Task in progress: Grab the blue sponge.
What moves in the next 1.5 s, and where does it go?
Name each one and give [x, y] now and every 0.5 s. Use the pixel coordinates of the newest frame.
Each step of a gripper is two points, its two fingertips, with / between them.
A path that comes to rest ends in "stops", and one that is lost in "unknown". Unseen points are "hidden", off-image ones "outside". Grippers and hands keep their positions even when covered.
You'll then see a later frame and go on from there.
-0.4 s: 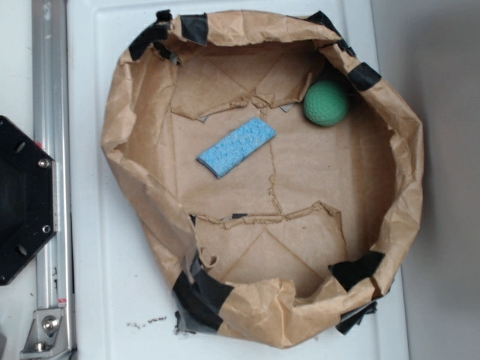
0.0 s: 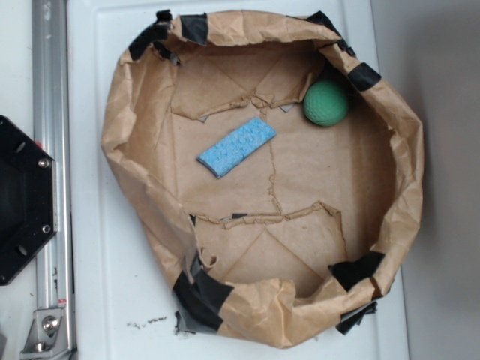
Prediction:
black robot gripper: outside [132, 230]/[104, 151] [185, 209]/[157, 137] [238, 189]/[210, 123]

